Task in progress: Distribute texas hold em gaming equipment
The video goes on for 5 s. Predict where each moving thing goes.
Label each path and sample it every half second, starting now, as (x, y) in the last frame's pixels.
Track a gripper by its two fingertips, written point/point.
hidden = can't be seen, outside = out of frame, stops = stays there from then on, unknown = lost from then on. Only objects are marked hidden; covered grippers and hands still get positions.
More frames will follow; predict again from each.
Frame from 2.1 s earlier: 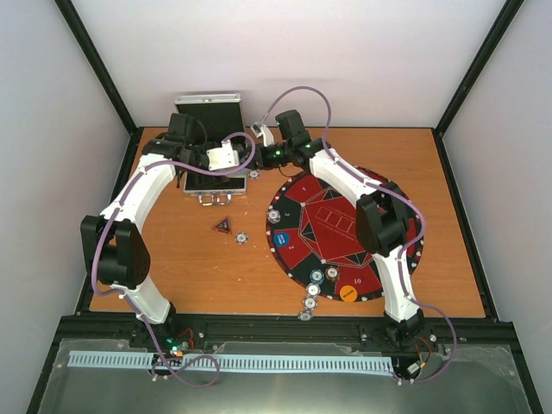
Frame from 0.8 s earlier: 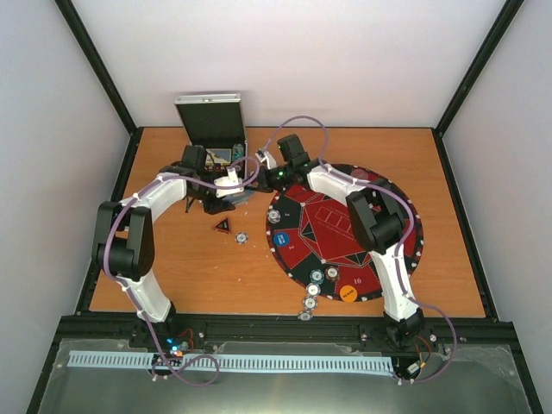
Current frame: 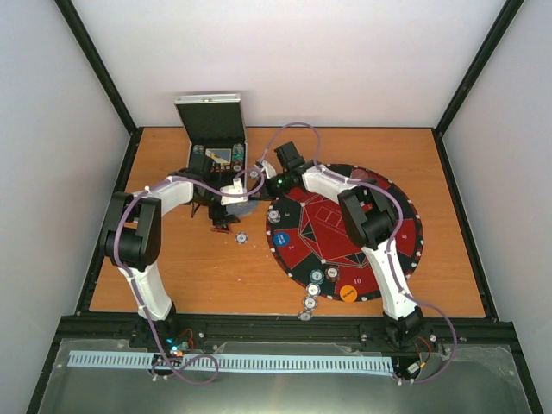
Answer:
blue-backed playing card: (244, 205) (245, 205) (245, 205) (244, 204) (244, 204) (245, 203) (246, 202) (246, 201) (247, 200) (253, 194) (279, 185)
robot's right gripper: (247, 199)/(249, 199) (247, 200)/(249, 200) (247, 198)/(249, 198) (247, 198)/(250, 198) (248, 199)/(254, 199) (250, 200)/(258, 199) (252, 201)/(259, 200) (252, 196)/(257, 195) (257, 194)/(257, 194) (263, 186)/(264, 186) (291, 169)/(291, 169)

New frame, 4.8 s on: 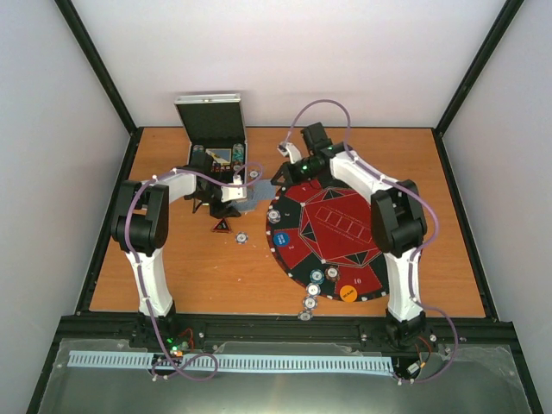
blue-backed playing card: (262, 191) (299, 178) (327, 201) (347, 230) (360, 265) (368, 269) stops
robot's right gripper: (272, 183)/(273, 183) (310, 172)/(310, 172) (329, 191)/(329, 191) (369, 230)/(370, 230) (372, 261)/(373, 261) (371, 257)/(394, 268) (303, 194)/(325, 197) (260, 188)/(267, 188) (250, 188)/(263, 188) (246, 198)/(260, 197) (250, 198)/(263, 195)

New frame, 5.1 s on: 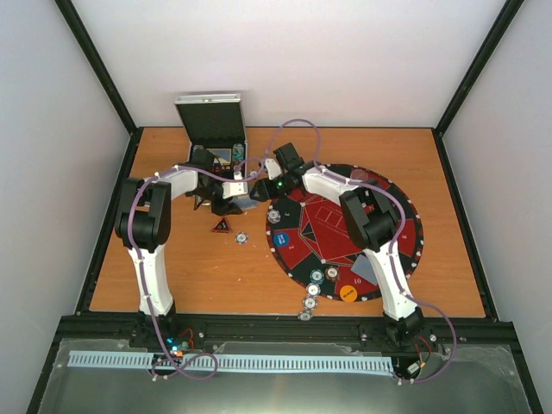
blue-backed playing card: (245, 200) (247, 199) (248, 198) (248, 196) (247, 193) (249, 192) (269, 206) (269, 239) (270, 248) stops
robot's right gripper: (251, 197)/(264, 195) (253, 196)/(262, 194) (257, 194)/(265, 193) (253, 190)/(258, 189) (255, 189)/(256, 189) (256, 180)/(256, 180) (287, 178)/(287, 178) (275, 228)/(275, 228) (278, 239)/(284, 237) (264, 193)/(280, 188) (248, 191)/(263, 189)

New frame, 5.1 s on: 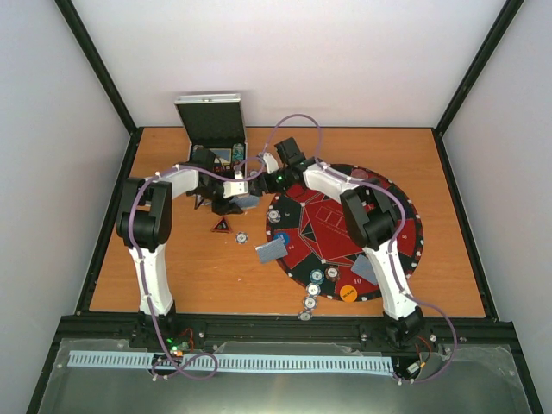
blue-backed card deck: (245, 201) (245, 201) (245, 201) (245, 201) (245, 201) (245, 201) (246, 201) (246, 197) (244, 192) (238, 185) (240, 188)
blue-backed playing card: (247, 199) (247, 200) (247, 200) (247, 200) (247, 200) (247, 200) (248, 200) (247, 196) (246, 191) (241, 184) (242, 186)
robot's left gripper: (241, 199)/(242, 213) (241, 198)/(242, 212) (241, 199)/(242, 212) (241, 199)/(242, 212) (241, 199)/(242, 212) (241, 199)/(242, 213) (241, 199)/(243, 213) (242, 194)/(243, 207) (242, 191)/(244, 204) (232, 161)/(236, 191) (235, 176)/(240, 208)
robot's right gripper: (244, 192)/(259, 189) (244, 196)/(259, 193) (249, 194)/(266, 188) (247, 193)/(263, 188) (251, 195)/(268, 190) (254, 195)/(271, 189) (247, 192)/(262, 187) (245, 196)/(256, 196) (246, 192)/(247, 192) (240, 178)/(241, 178) (238, 187)/(239, 186)

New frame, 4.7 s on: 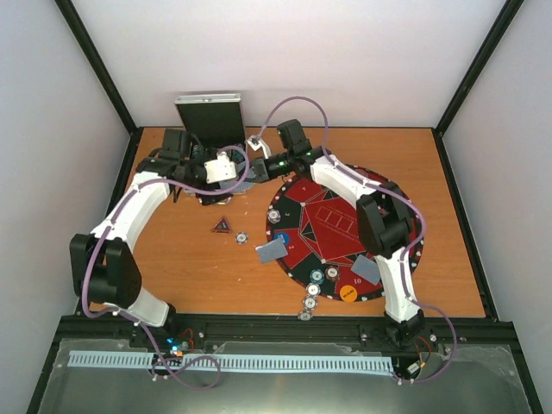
blue-backed card deck: (236, 183) (242, 191) (241, 192) (241, 196) (241, 198) (241, 200) stops
blue-backed playing card: (239, 181) (243, 189) (242, 190) (242, 194) (243, 196) (244, 199) stops
robot's left gripper: (227, 164)/(232, 196) (239, 176)/(243, 202) (239, 181)/(243, 200) (238, 192)/(241, 209) (238, 191)/(242, 209) (237, 199)/(241, 215) stops
robot's right gripper: (237, 179)/(238, 179) (238, 187)/(239, 187) (238, 188)/(242, 187) (241, 194)/(250, 191) (240, 196)/(250, 192) (241, 190)/(252, 185) (248, 188)/(251, 186) (250, 186)/(250, 186) (256, 175)/(258, 174) (249, 193)/(257, 188) (252, 194)/(252, 194)

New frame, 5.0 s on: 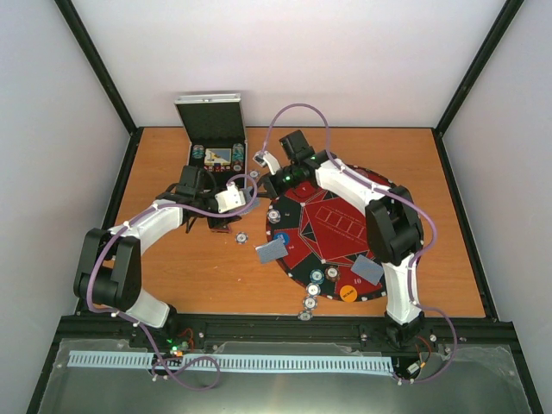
blue-backed playing card: (246, 201) (248, 194) (276, 196) (322, 235) (360, 268) (364, 272) stops
robot's right gripper: (252, 194)/(252, 194) (255, 188)/(255, 187) (298, 175)/(299, 175) (363, 240)/(363, 240) (368, 266)/(369, 266) (368, 264)/(378, 268) (357, 234)/(373, 240) (265, 183)/(280, 184) (241, 195)/(255, 189) (246, 196)/(254, 192) (250, 195)/(253, 193)

